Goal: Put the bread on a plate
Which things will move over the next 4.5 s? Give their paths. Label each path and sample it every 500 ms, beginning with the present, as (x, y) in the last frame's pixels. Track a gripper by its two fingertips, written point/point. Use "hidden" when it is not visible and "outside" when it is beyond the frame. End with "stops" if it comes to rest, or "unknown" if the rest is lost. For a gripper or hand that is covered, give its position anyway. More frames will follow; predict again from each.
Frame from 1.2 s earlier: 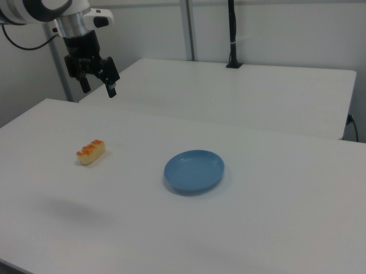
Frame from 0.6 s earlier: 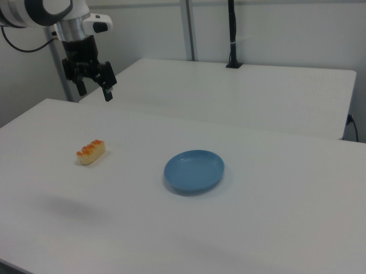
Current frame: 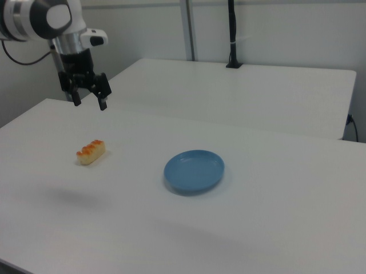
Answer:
toasted bread roll: (91, 152) (91, 152) (91, 152) (93, 151) (104, 152) (139, 159) (174, 167) (188, 170) stops
gripper: (105, 109)/(81, 105) (99, 132)/(80, 128) (95, 143)/(77, 139) (98, 156)/(85, 153) (110, 146)/(103, 145) (177, 149)/(168, 148) (195, 168)/(184, 167) (201, 157)/(177, 155) (158, 118)/(134, 115) unknown

